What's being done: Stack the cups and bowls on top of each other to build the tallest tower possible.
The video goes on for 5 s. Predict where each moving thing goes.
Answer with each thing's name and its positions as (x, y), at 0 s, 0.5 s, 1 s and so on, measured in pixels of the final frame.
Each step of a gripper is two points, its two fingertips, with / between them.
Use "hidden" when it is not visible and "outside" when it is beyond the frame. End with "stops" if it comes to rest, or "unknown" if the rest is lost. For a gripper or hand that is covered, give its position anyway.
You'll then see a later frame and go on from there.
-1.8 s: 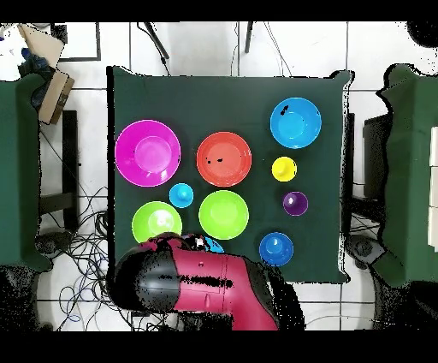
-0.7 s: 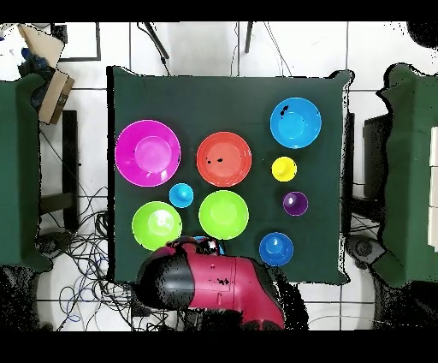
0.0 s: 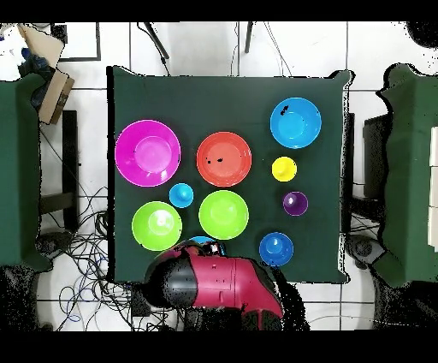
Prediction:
gripper: (197, 245)/(212, 243) (203, 246)/(217, 244) (211, 246)/(225, 244) (214, 248)/(227, 247) (213, 252)/(226, 250) (214, 254)/(228, 253) (216, 254)/(229, 253) (213, 253)/(226, 251) stops

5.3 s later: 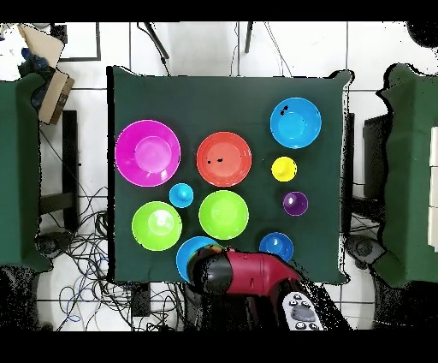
gripper: (212, 252)/(225, 251) (211, 253)/(225, 251) (213, 254)/(227, 253) (221, 248)/(235, 247) (227, 244)/(241, 244) (229, 244)/(243, 245) (234, 247)/(248, 248) (241, 247)/(255, 248) (248, 240)/(262, 240) (252, 230)/(266, 230) (252, 229)/(266, 228)

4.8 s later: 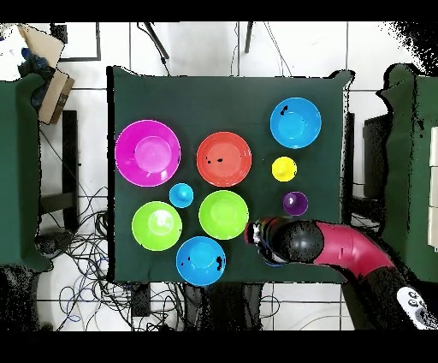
gripper: (251, 228)/(265, 228) (256, 230)/(269, 230) (263, 230)/(277, 230) (266, 226)/(279, 226) (264, 224)/(276, 224) (259, 222)/(272, 221) (262, 222)/(274, 222) (265, 220)/(277, 220) (268, 214)/(280, 213) stops

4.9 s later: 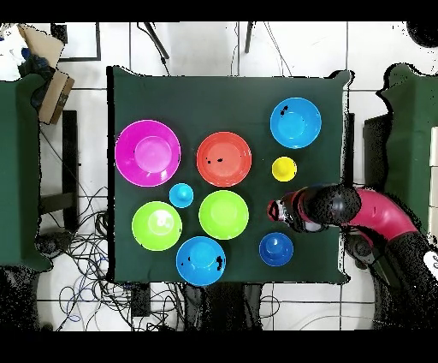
gripper: (268, 211)/(280, 210) (269, 212)/(280, 212) (273, 211)/(285, 211) (279, 208)/(291, 208) (281, 207)/(293, 207) (279, 208)/(291, 207) (276, 210)/(288, 209) (275, 210)/(287, 210) (277, 211)/(288, 211) (280, 208)/(292, 208) (283, 202)/(294, 202)

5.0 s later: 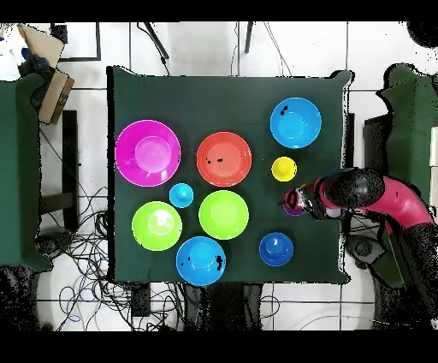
gripper: (283, 202)/(294, 202) (283, 201)/(294, 202) (284, 202)/(296, 202) (285, 201)/(296, 201) (286, 199)/(297, 198) (293, 197)/(305, 196) (299, 196)/(311, 195) (300, 197)/(312, 196) (300, 195)/(313, 194) stops

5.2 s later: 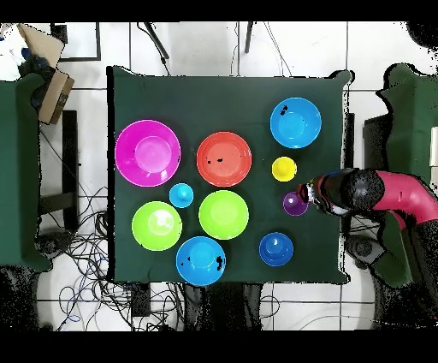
gripper: (301, 191)/(314, 189) (300, 189)/(313, 188) (305, 188)/(317, 186) (308, 193)/(321, 191) (307, 194)/(319, 193) (308, 194)/(320, 193) (312, 194)/(325, 192) (315, 194)/(328, 192) (314, 194)/(327, 192) (310, 193)/(322, 191) (306, 194)/(319, 192)

